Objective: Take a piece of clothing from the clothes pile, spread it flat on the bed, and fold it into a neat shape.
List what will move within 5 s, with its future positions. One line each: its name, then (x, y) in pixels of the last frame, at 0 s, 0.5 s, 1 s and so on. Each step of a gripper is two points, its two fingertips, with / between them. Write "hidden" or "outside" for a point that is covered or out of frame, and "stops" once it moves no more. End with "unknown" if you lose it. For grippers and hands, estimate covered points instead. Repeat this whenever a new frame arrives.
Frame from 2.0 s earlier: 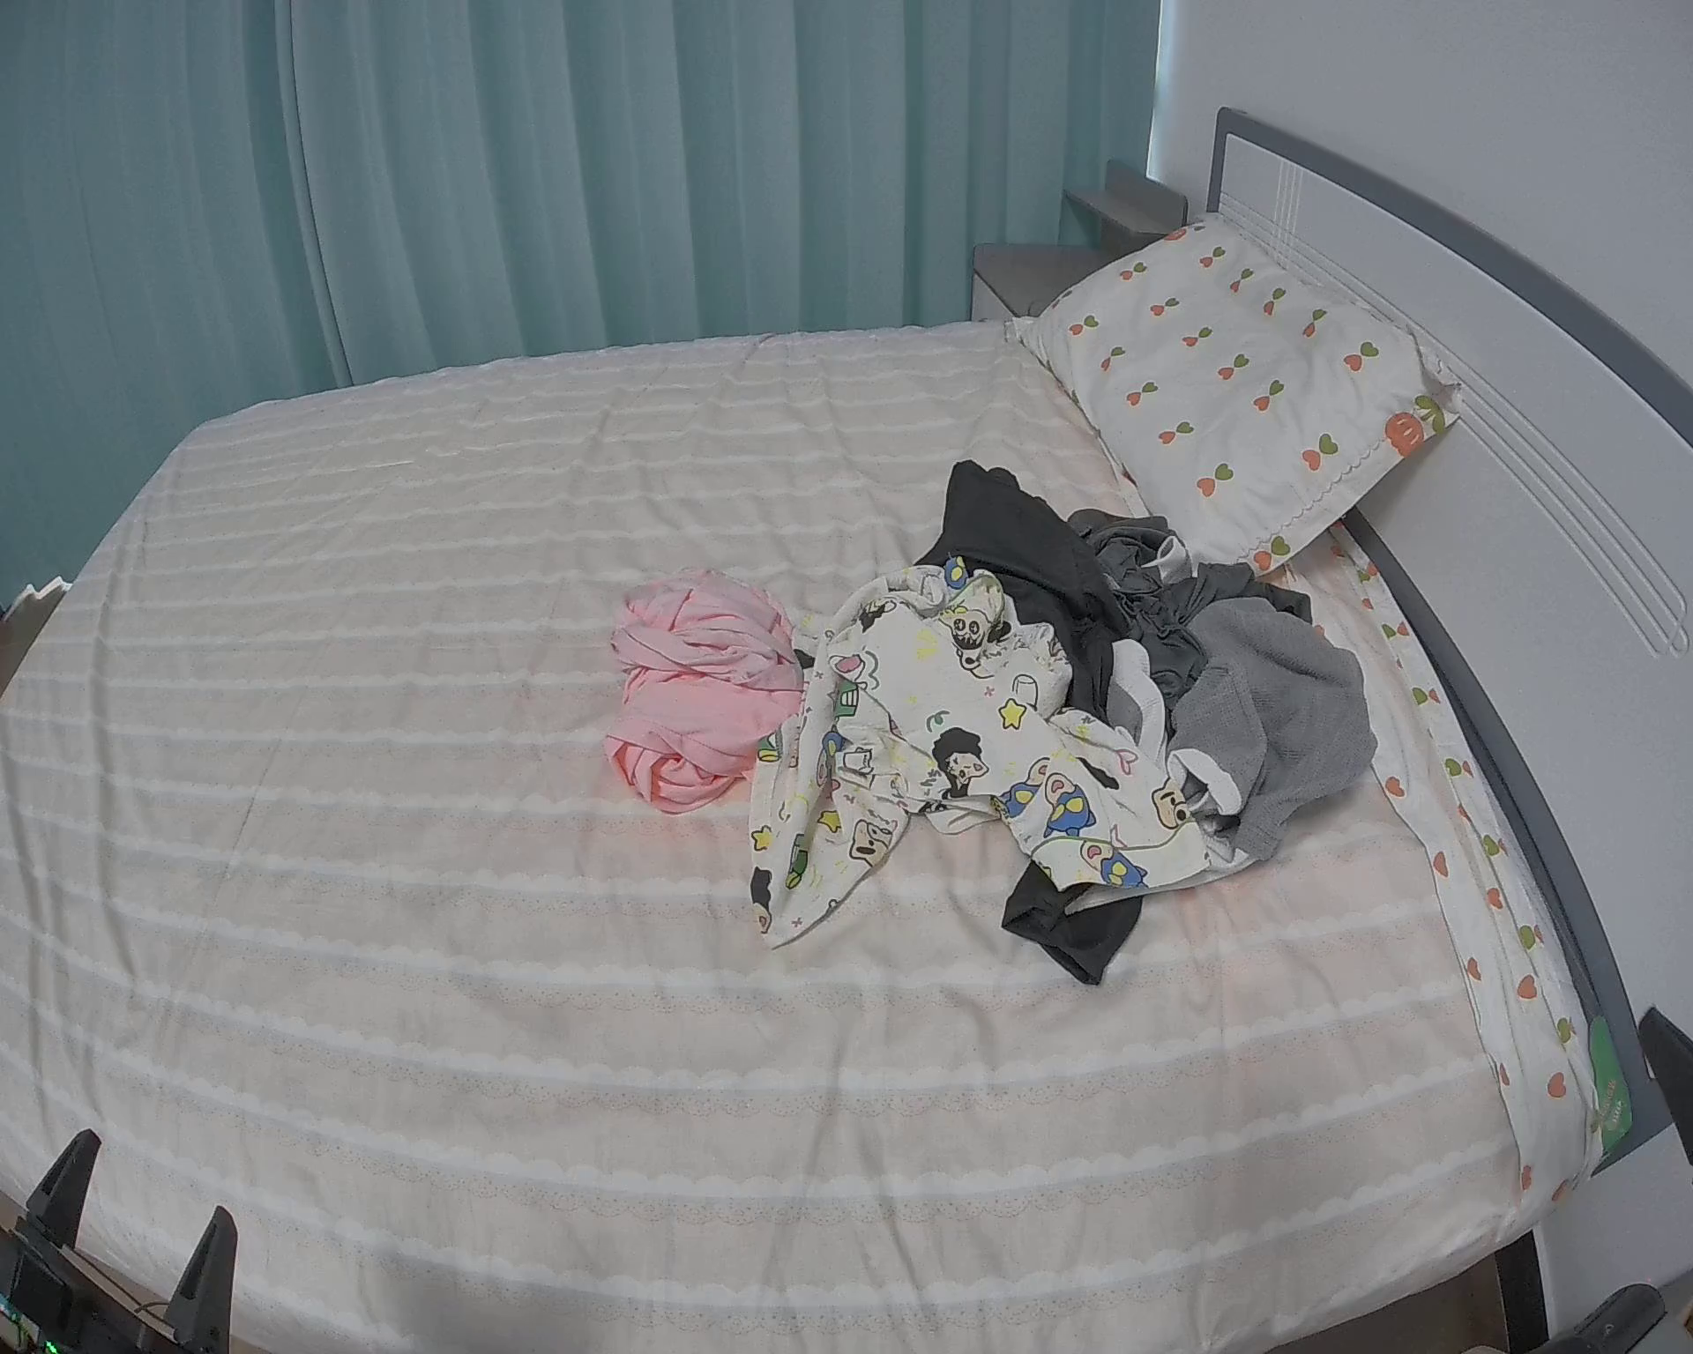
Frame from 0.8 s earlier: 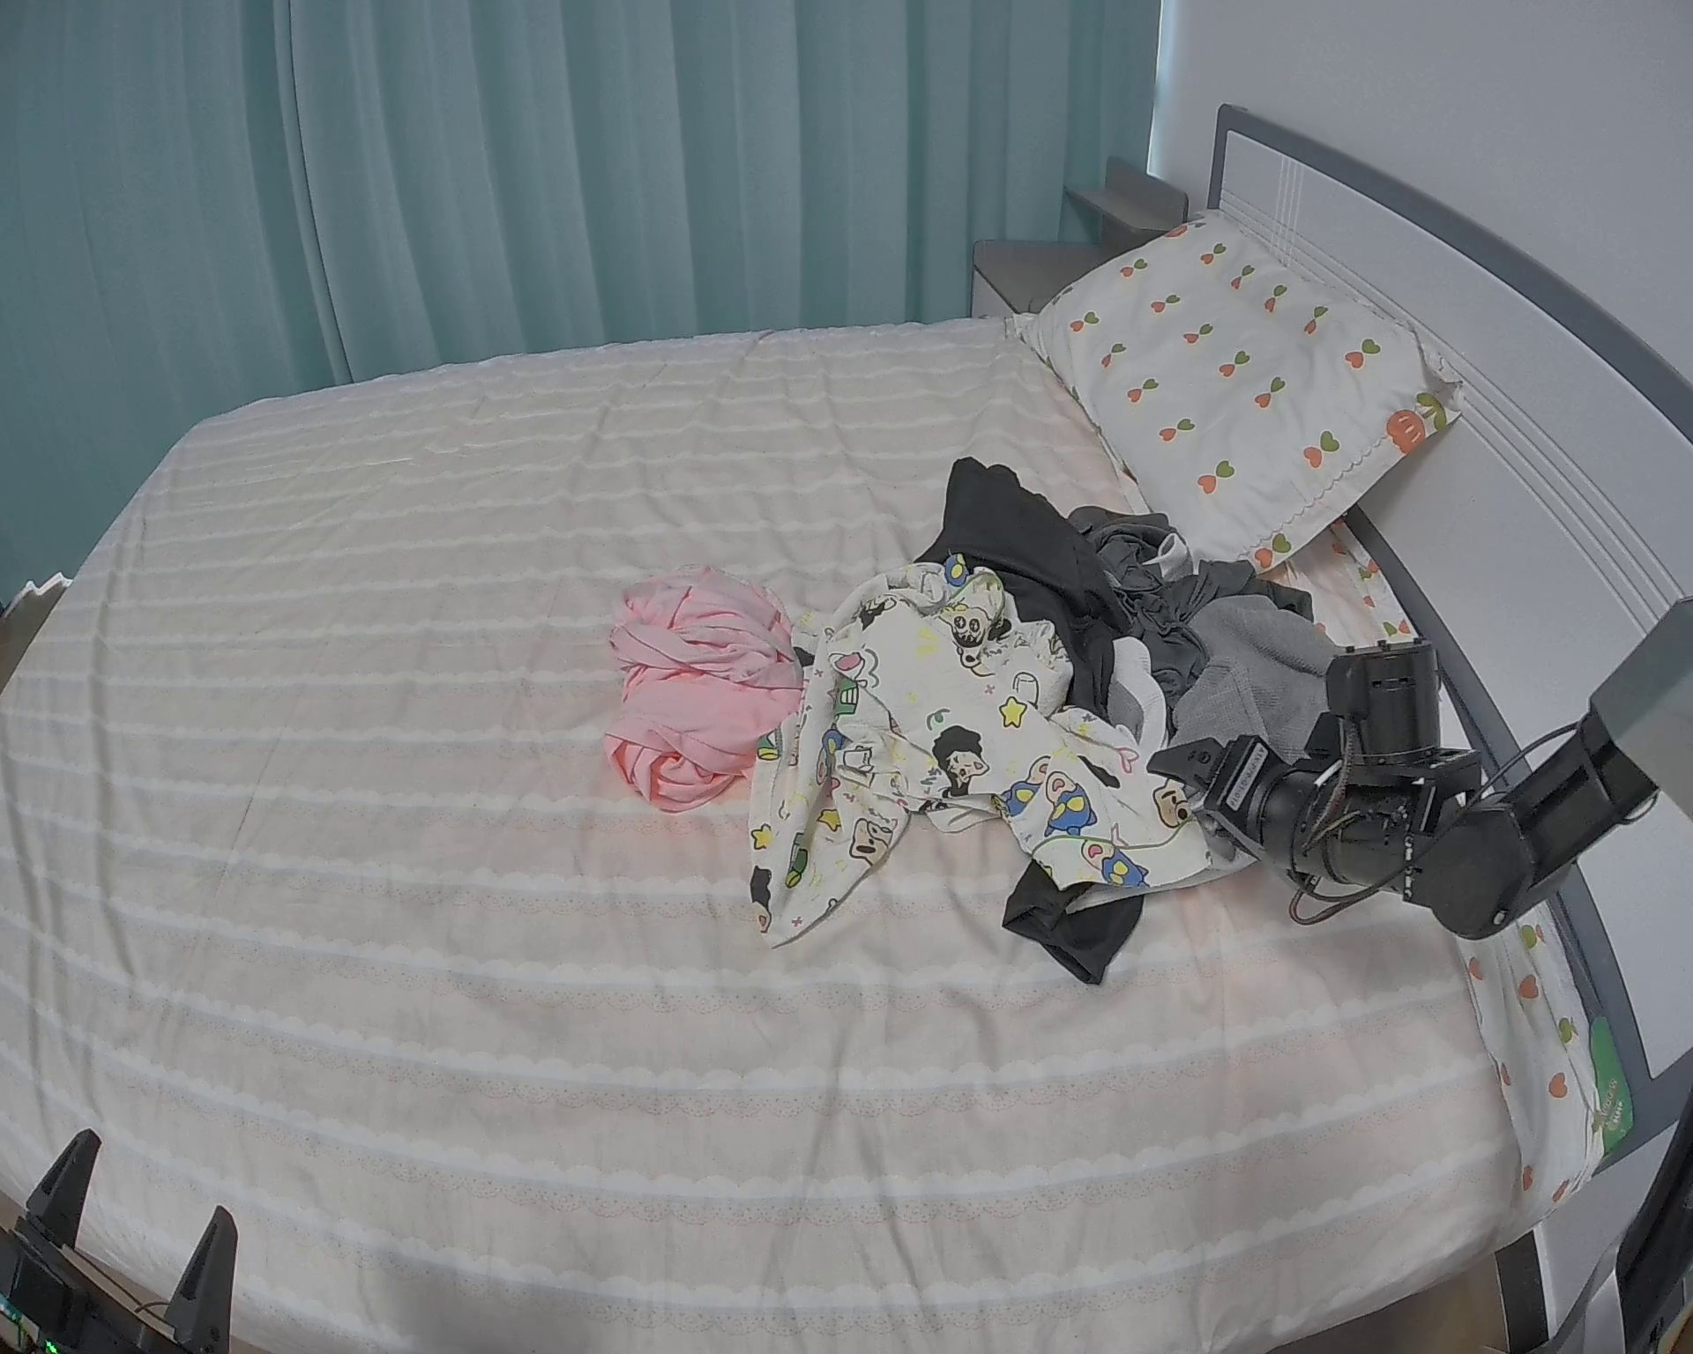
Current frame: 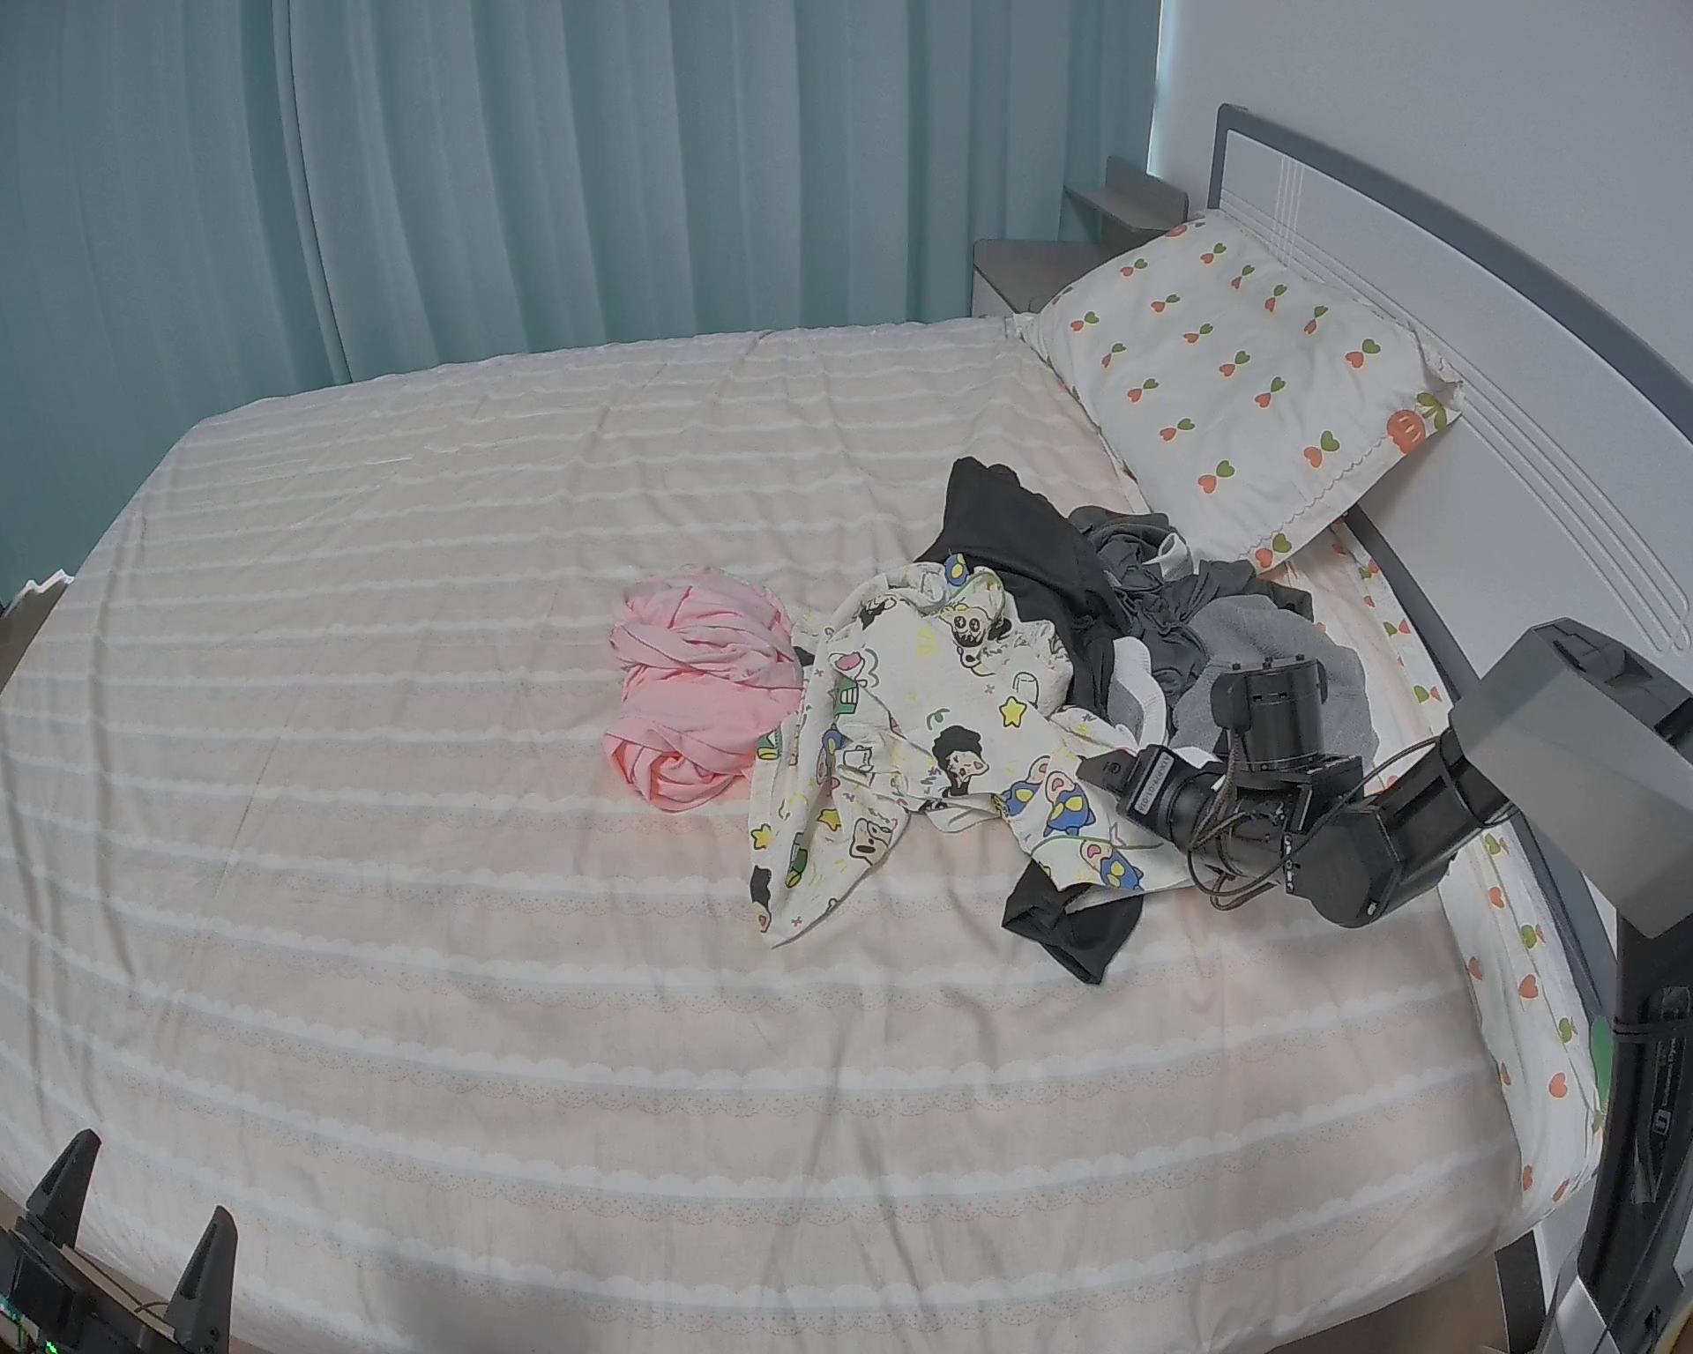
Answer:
cartoon-print pajama shirt: (947, 741) (947, 741) (939, 746) (936, 754) (936, 756) (936, 758) (945, 774) (956, 793) (971, 824) (992, 874) (1038, 865)
robot's left gripper: (96, 1136)/(220, 1208) (96, 1136)/(220, 1208) (96, 1136)/(219, 1208) (96, 1136)/(219, 1208) (96, 1136)/(219, 1208) (96, 1136)/(219, 1208) (96, 1136)/(219, 1208) (96, 1136)/(219, 1208) (96, 1136)/(219, 1208) (96, 1134)/(223, 1212) (53, 1016)/(158, 1122)
robot's right gripper: (1086, 773)/(1174, 831) (1053, 802)/(1121, 824) (1103, 836)/(1110, 838) (1090, 876)/(1132, 885) (1004, 839)/(1115, 838) (986, 880)/(1091, 833) (1040, 844)/(1046, 841) (1075, 896)/(1081, 893) (1151, 991)/(1156, 988) (1147, 967)/(1151, 961) (1158, 699)/(1162, 695)

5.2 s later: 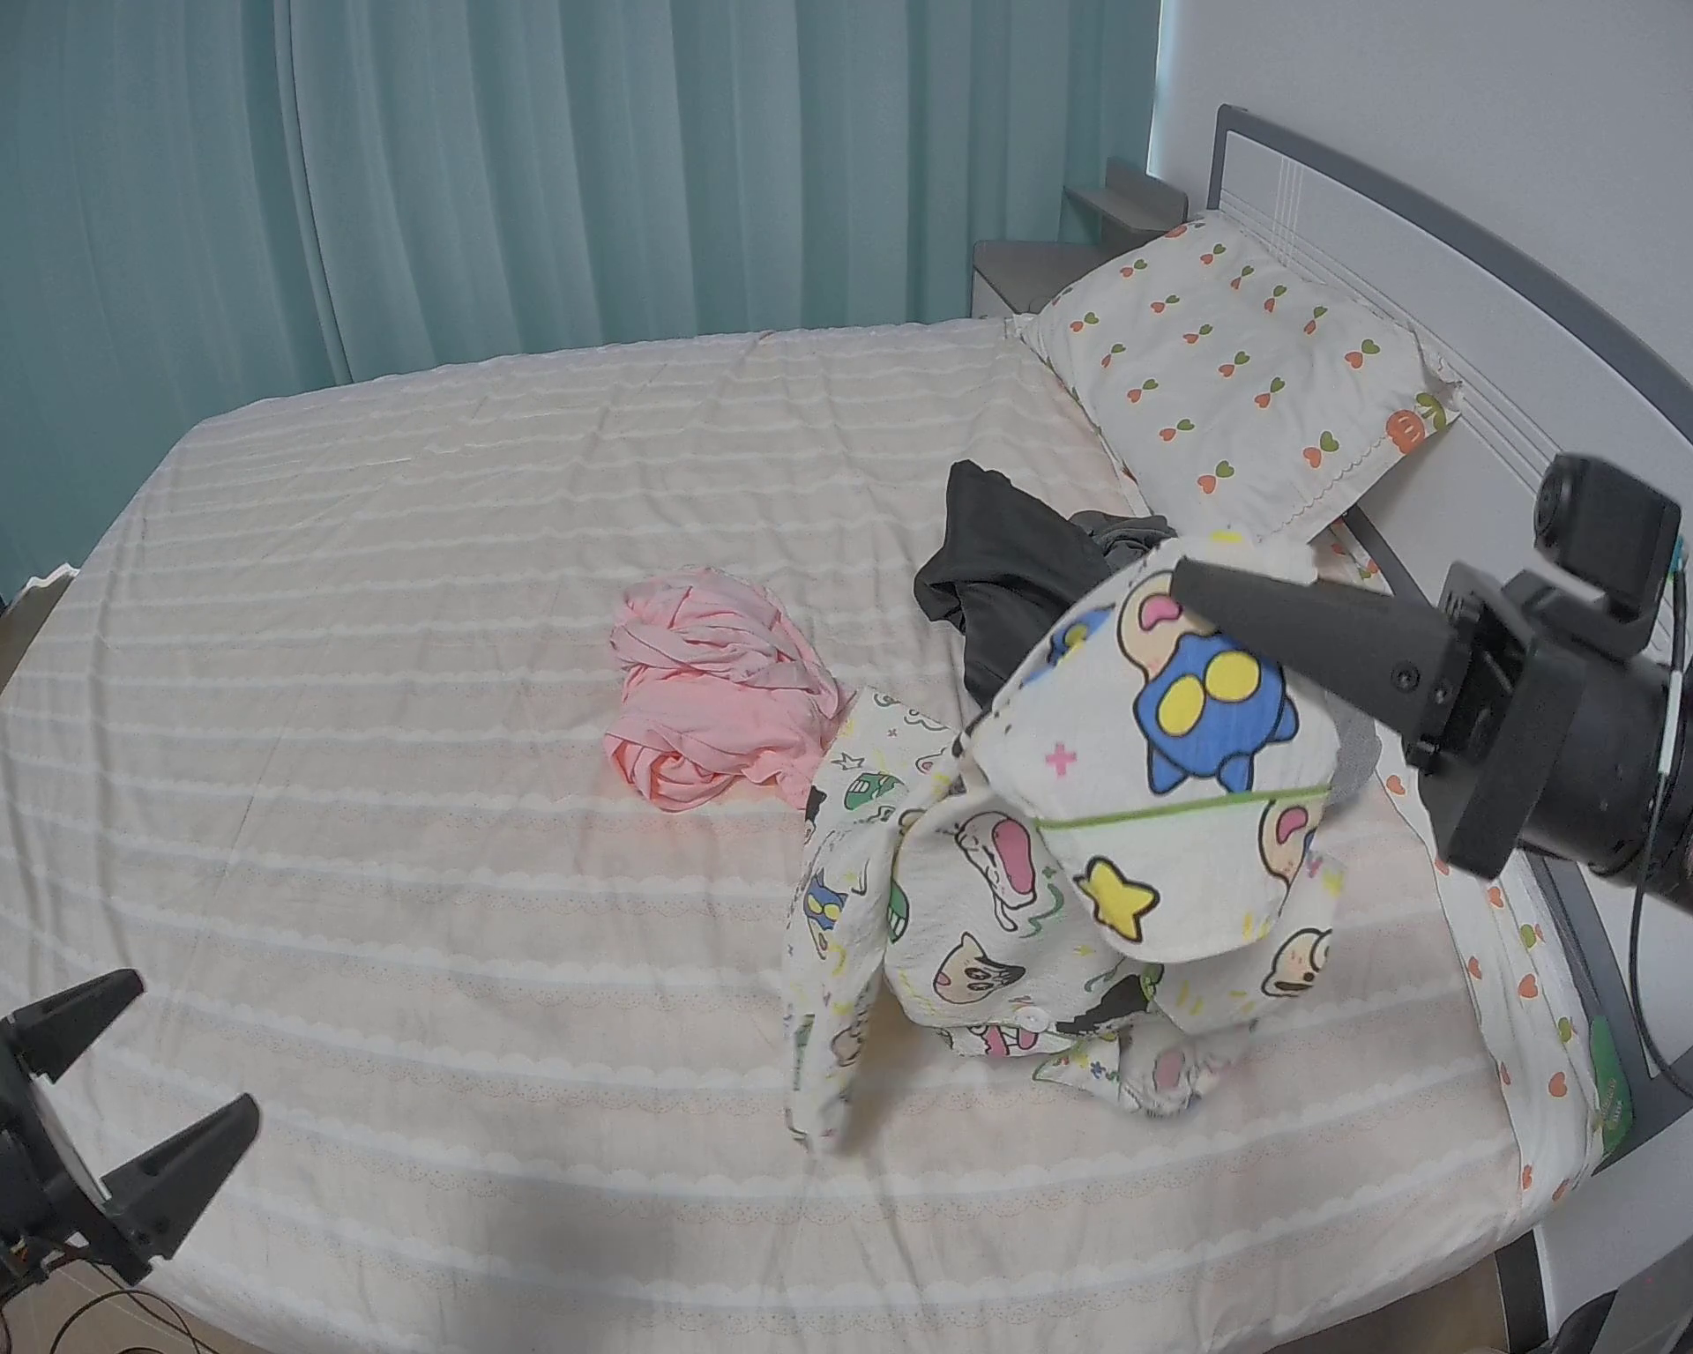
cartoon-print pajama shirt: (1063, 846) (1061, 828) (1059, 810) (1059, 803) (1060, 799) (1060, 786) (1059, 761) (1058, 735) (1040, 775) (1027, 807) (1032, 807)
pink garment: (720, 693) (721, 693) (722, 693) (722, 693) (722, 693) (722, 693) (722, 693) (722, 693) (722, 690) (724, 680) (730, 643)
black garment: (1037, 677) (1037, 677) (1037, 677) (1037, 677) (1037, 677) (1037, 677) (1037, 677) (1037, 677) (1037, 674) (1036, 664) (1032, 624)
robot's left gripper: (136, 982)/(242, 1098) (520, 1060)/(629, 1207) (702, 1034)/(848, 1138) (757, 1023)/(915, 1086) (760, 1013)/(901, 1070) (785, 981)/(792, 983) (682, 746)/(689, 746) (643, 353)/(652, 349) (531, 574)/(540, 573) (533, 657)/(541, 657) (535, 700)/(544, 700)
robot's right gripper: (1182, 573)/(1185, 570) (1178, 432)/(1179, 433) (1122, 439)/(1124, 441) (1083, 424)/(1085, 427) (1084, 418)/(1087, 421) (1167, 433)/(1168, 436) (1326, 607)/(1326, 609) (1431, 364)/(1430, 369) (1444, 441)/(1443, 445) (1456, 472)/(1455, 476) (1454, 504)/(1453, 507)

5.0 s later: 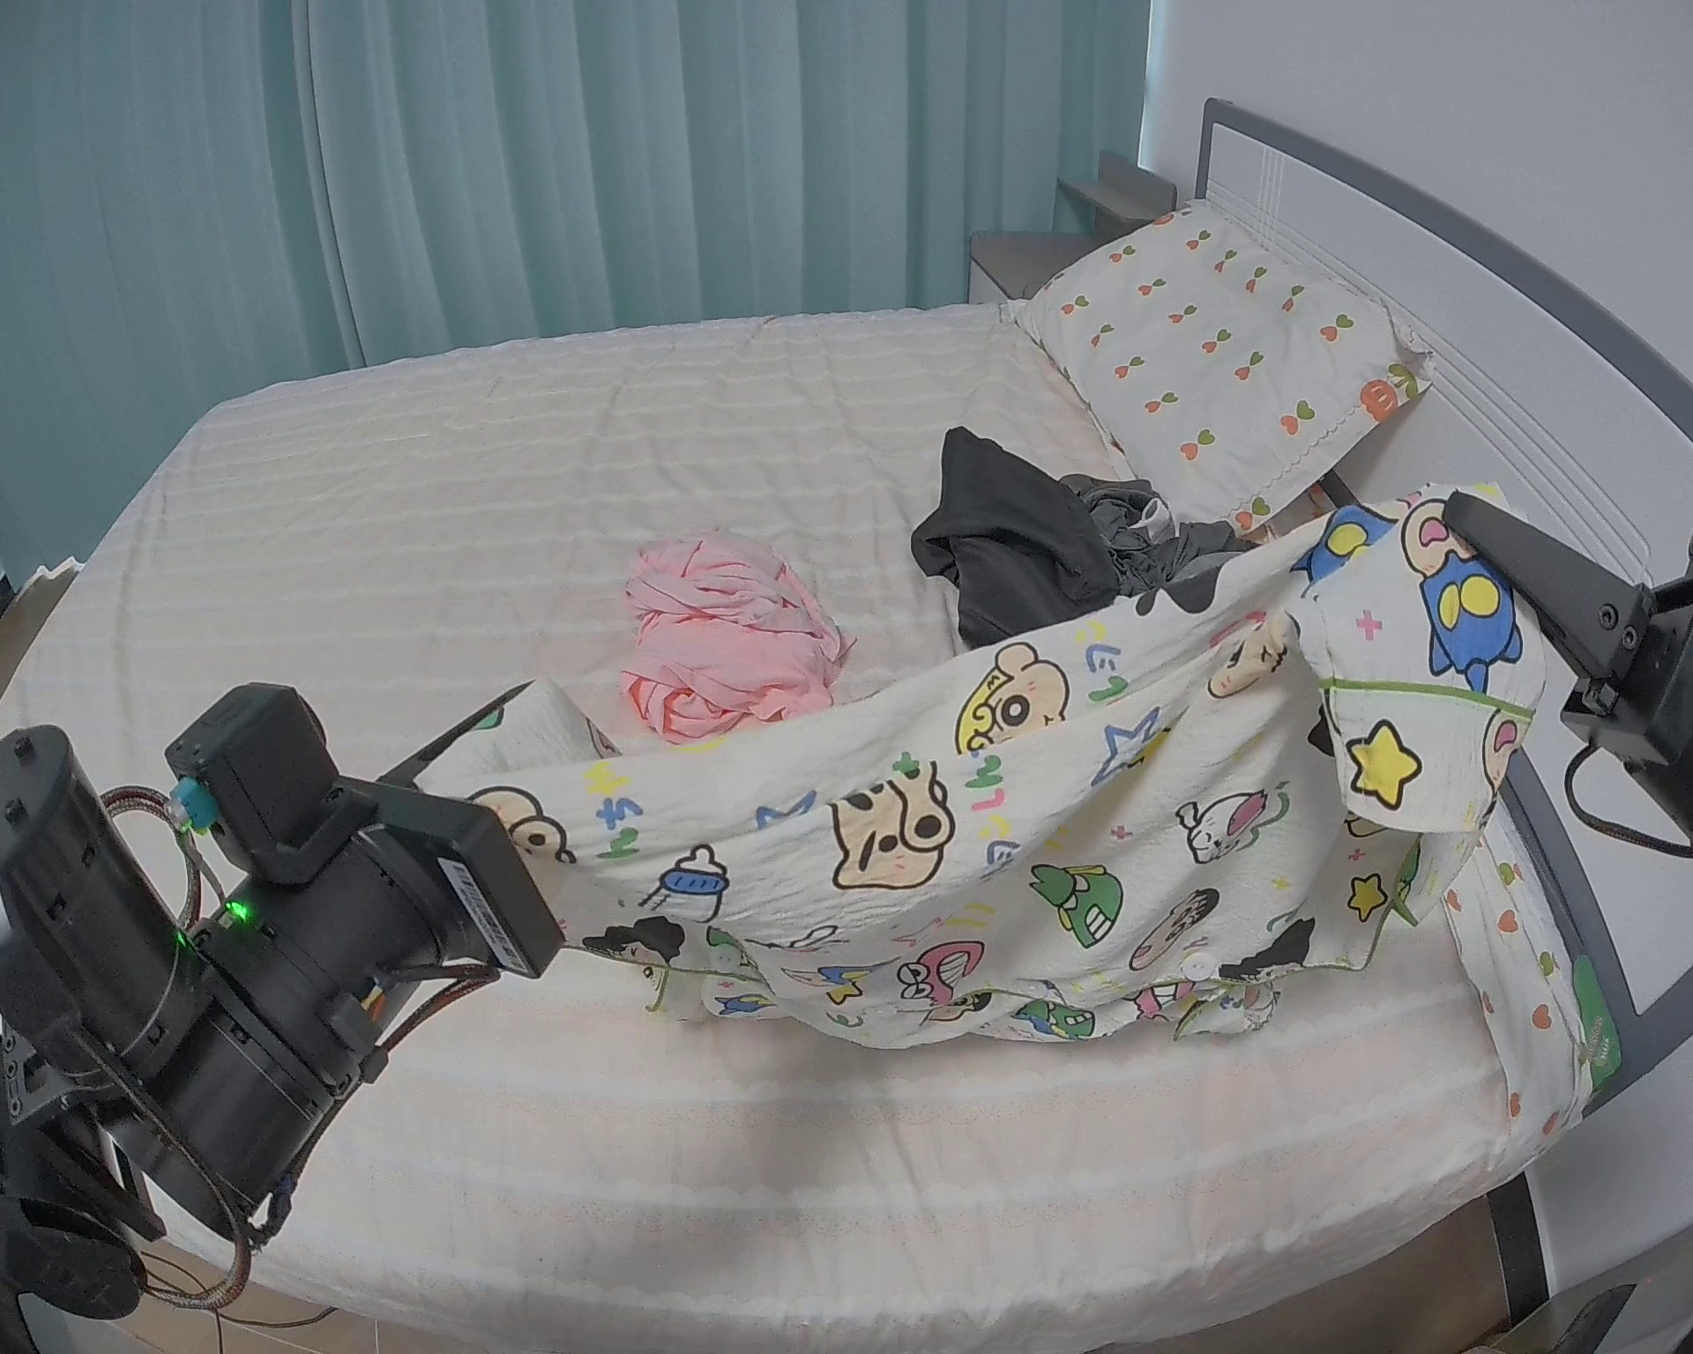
cartoon-print pajama shirt: (1032, 807) (1021, 812) (992, 809) (955, 818) (918, 820) (891, 824) (891, 837) (896, 853) (908, 870) (931, 888) (952, 912)
pink garment: (730, 643) (735, 635) (803, 634) (899, 632) (989, 629) (1078, 632) (1141, 631) (1198, 630) (1226, 608) (1209, 555) (1198, 529)
black garment: (1032, 624) (1037, 619) (1101, 619) (1186, 619) (1267, 619) (1336, 619) (1383, 617) (1424, 615) (1438, 595) (1407, 547) (1389, 524)
robot's left gripper: (535, 700)/(544, 700) (498, 678)/(507, 678) (446, 656)/(454, 656) (403, 656)/(411, 656) (366, 639)/(373, 638) (332, 628)/(339, 627) (300, 613)/(307, 612) (304, 643)/(310, 643) (290, 687)/(296, 687) (234, 691)/(240, 690) (221, 687)/(226, 686)
robot's right gripper: (1454, 504)/(1453, 507) (1441, 529)/(1439, 532) (1442, 522)/(1440, 525) (1368, 563)/(1366, 565) (1325, 555)/(1324, 558) (1292, 548)/(1290, 550) (1248, 571)/(1248, 572) (1257, 587)/(1256, 587) (1351, 656)/(1346, 654) (1517, 632)/(1507, 629) (1571, 550)/(1560, 549)

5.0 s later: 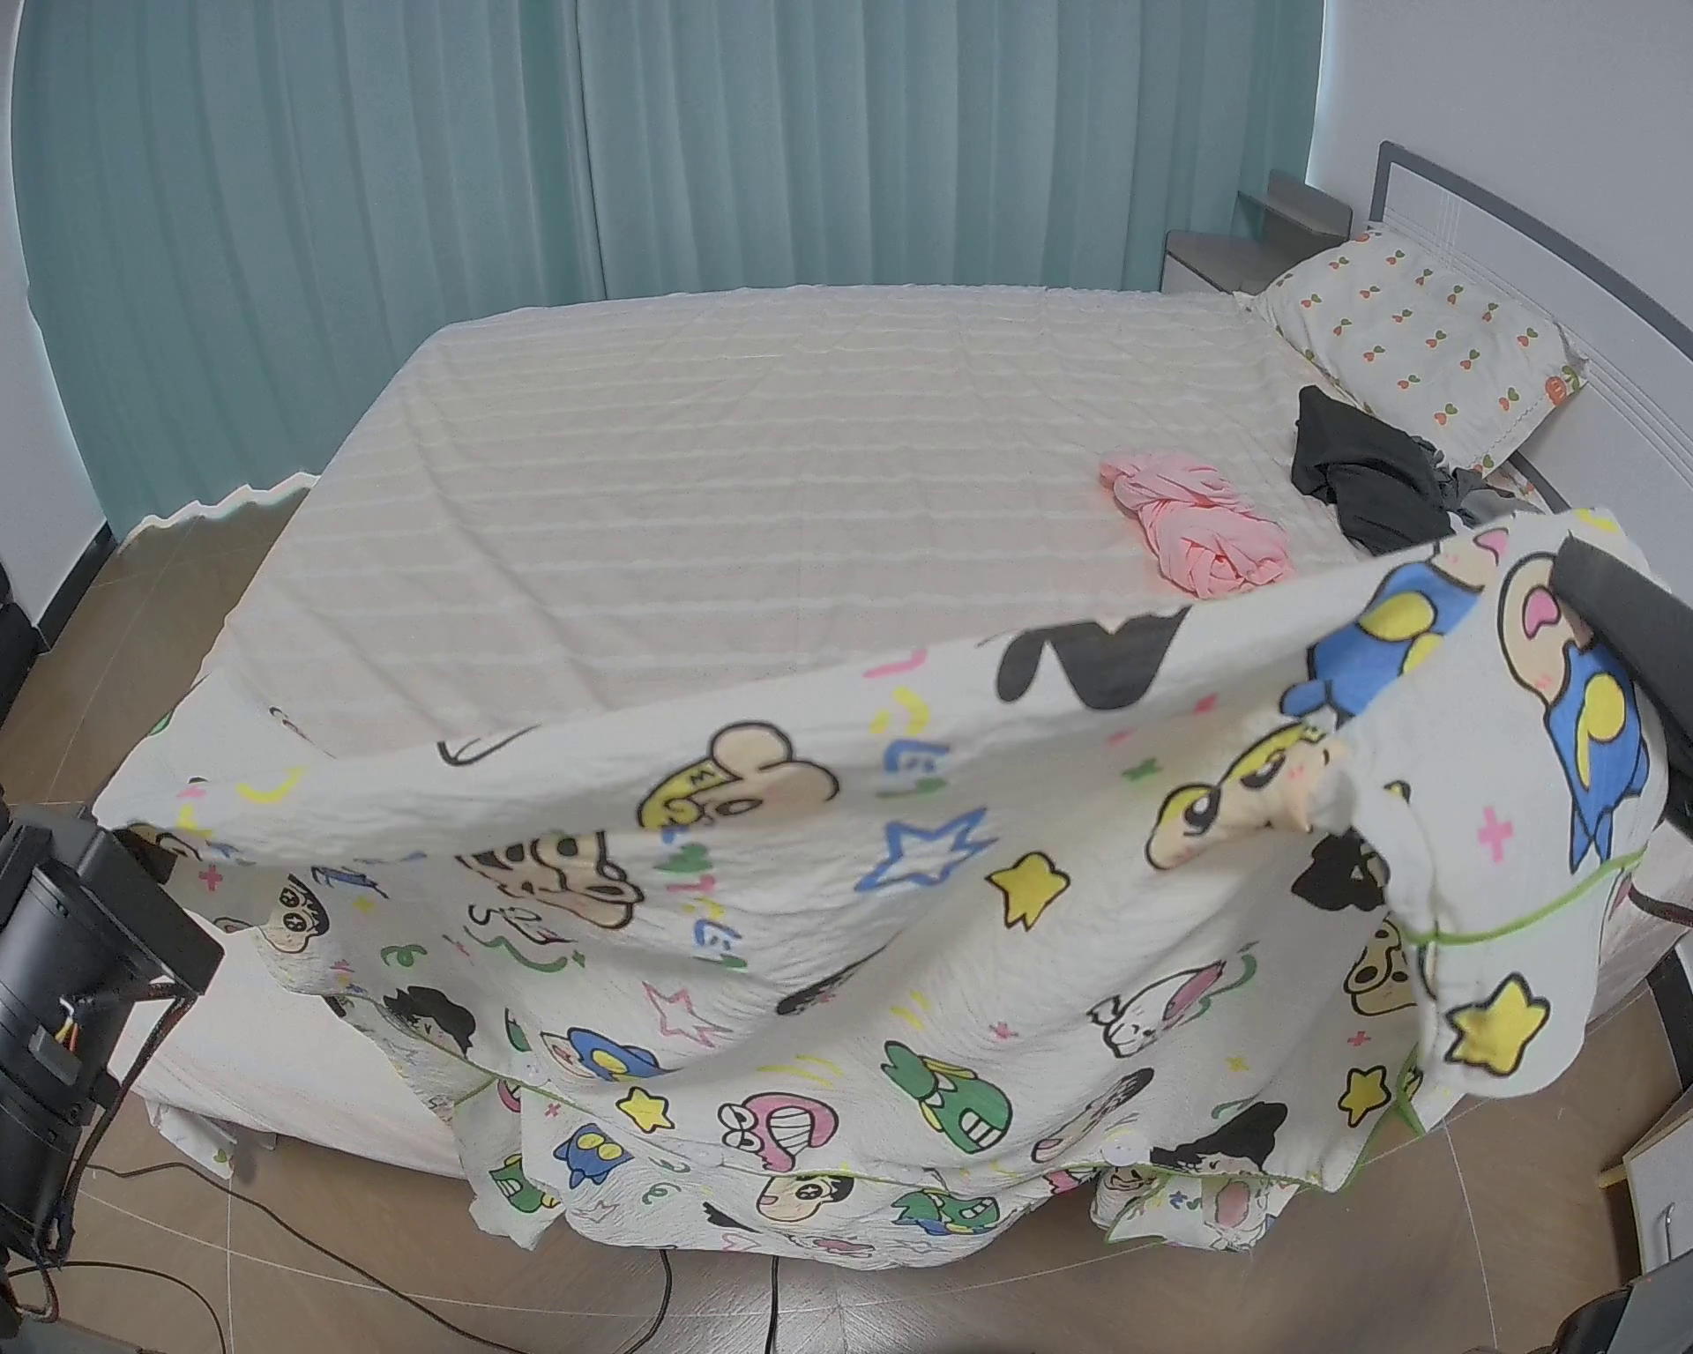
cartoon-print pajama shirt: (952, 912) (926, 895) (906, 875) (875, 916) (858, 959) (842, 1004) (845, 1011) (841, 974) stops
pink garment: (1198, 529) (1198, 530) (1201, 541) (1222, 589) (1254, 644) (1265, 658) stops
black garment: (1389, 524) (1390, 525) (1397, 534) (1429, 577) (1466, 622) (1479, 637) stops
robot's left gripper: (221, 687)/(226, 686) (306, 685)/(312, 684) (372, 663)/(379, 661) (447, 615)/(453, 613) (547, 684)/(554, 683) (579, 721)/(584, 719) (520, 751)/(620, 705) (425, 745)/(516, 694) (399, 784)/(487, 736) (408, 911)/(492, 853) (442, 1002)/(501, 916)
robot's right gripper: (1571, 550)/(1560, 549) (1371, 544)/(1369, 545) (1320, 549)/(1321, 550) (1249, 548)/(1252, 550) (1131, 606)/(1135, 608) (1069, 675)/(1074, 676) (1007, 642)/(1083, 691) (1090, 613)/(1142, 695) (1131, 679)/(1187, 760) (1159, 834)/(1214, 883) (1161, 952)/(1210, 972)

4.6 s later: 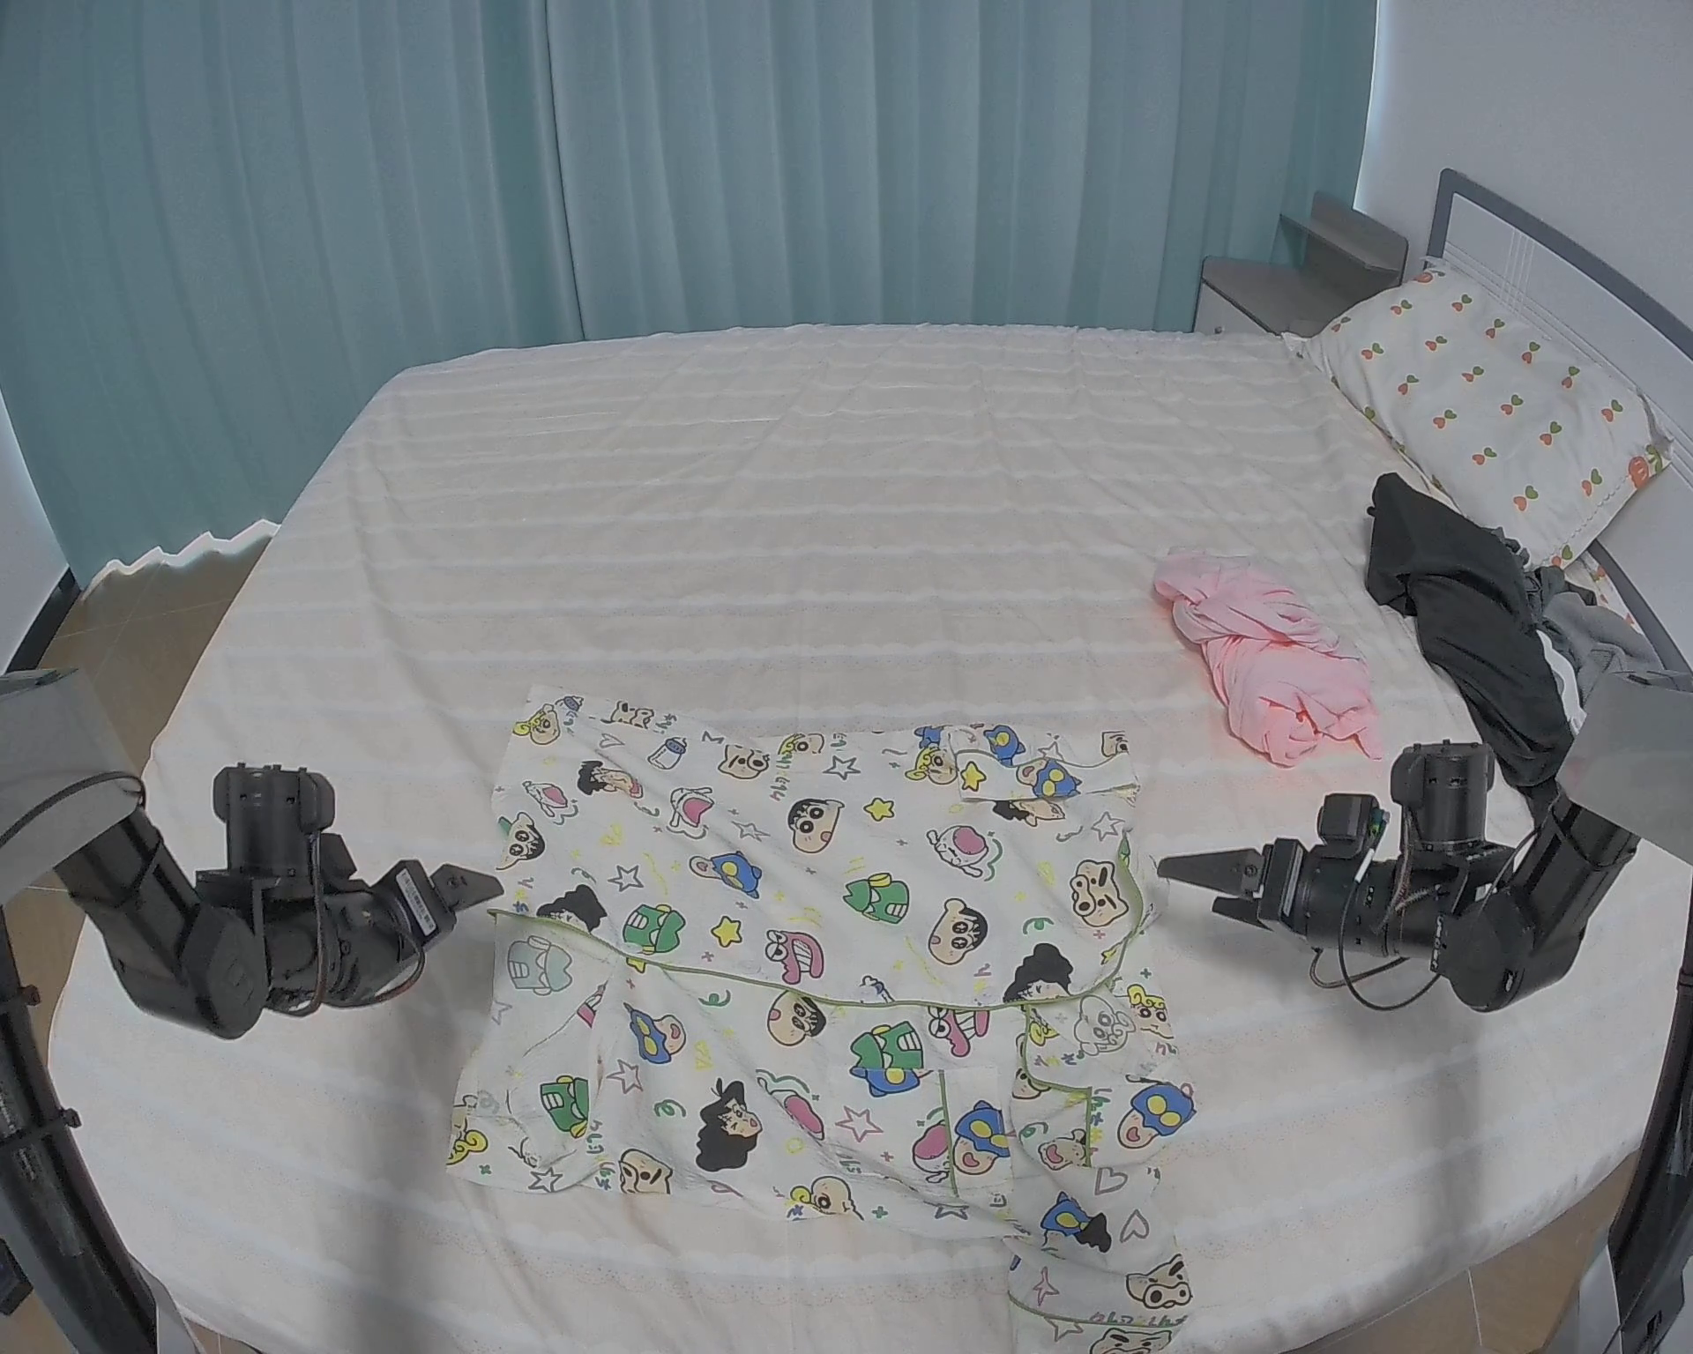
cartoon-print pajama shirt: (839, 984) (839, 984) (839, 984) (839, 984) (843, 984) (856, 984) (868, 984) (875, 984) stops
robot's left gripper: (416, 952)/(496, 888) (441, 1004)/(500, 917) (444, 1007)/(503, 921) (446, 1011)/(505, 926) (444, 1011)/(502, 927) (439, 1009)/(500, 928) (441, 1013)/(503, 932) (444, 1021)/(506, 941) (469, 1042)/(535, 966) (485, 1078)/(558, 1005) (501, 1109)/(584, 1039)
robot's right gripper: (1162, 869)/(1215, 906) (1158, 959)/(1207, 978) (1122, 975)/(1174, 993) (1126, 988)/(1137, 992) (1139, 994)/(1141, 995) (1195, 981)/(1198, 981) (1257, 974)/(1259, 975) (1295, 962)/(1298, 963) (1310, 954)/(1316, 956) (1287, 947)/(1342, 965) (1285, 949)/(1340, 967)

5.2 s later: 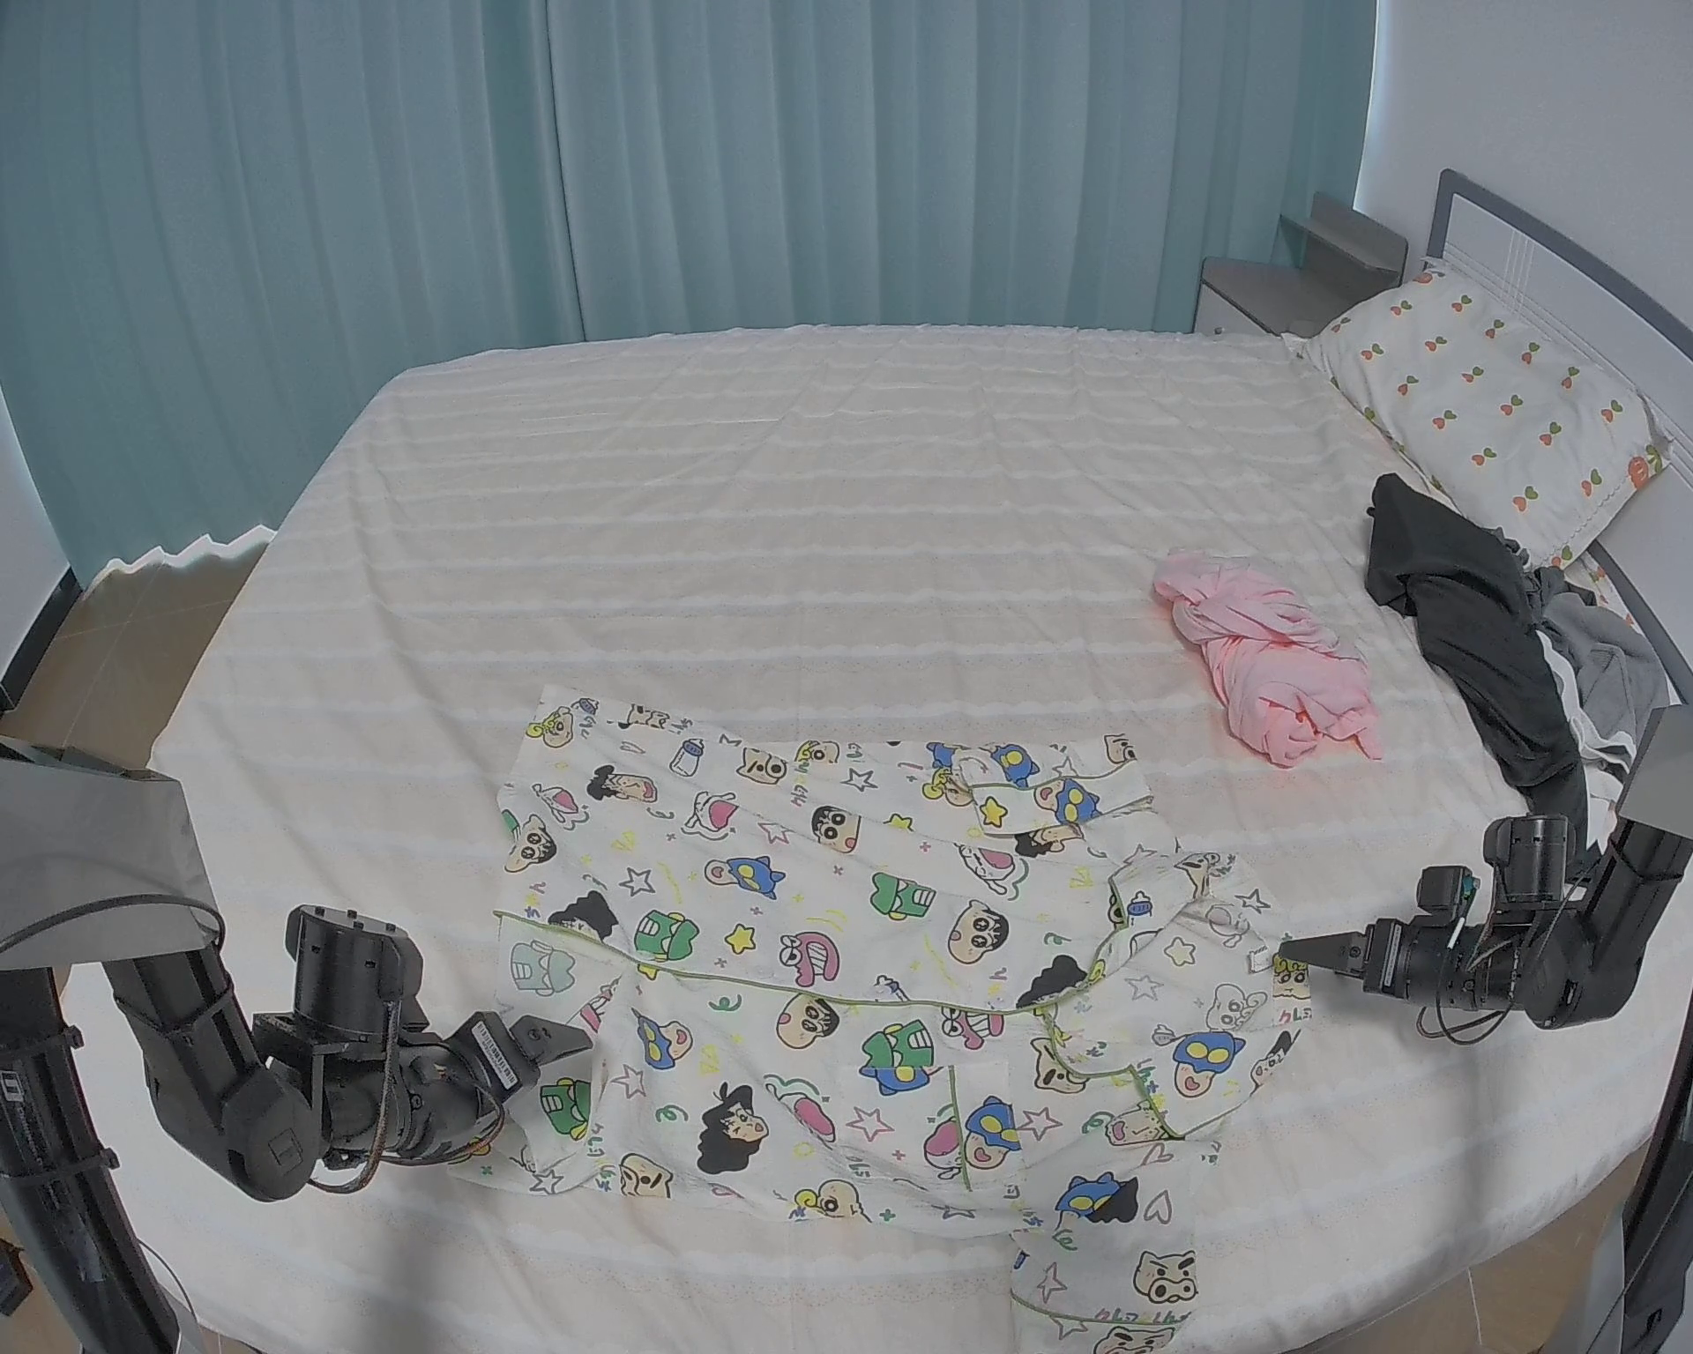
cartoon-print pajama shirt: (884, 984) (884, 984) (884, 984) (879, 984) (876, 984) (876, 984) (876, 984) (874, 985) (864, 991) (854, 997) (846, 1002)
robot's left gripper: (501, 1111)/(584, 1042) (540, 1085)/(545, 1080) (513, 1038)/(517, 1034) (464, 951)/(467, 947) (457, 958)/(460, 955) (427, 1001)/(494, 932) (423, 1105)/(519, 1100) (450, 1132)/(513, 1133) (459, 1179)/(465, 1180) (402, 1173)/(407, 1175) (403, 1186)/(415, 1190)

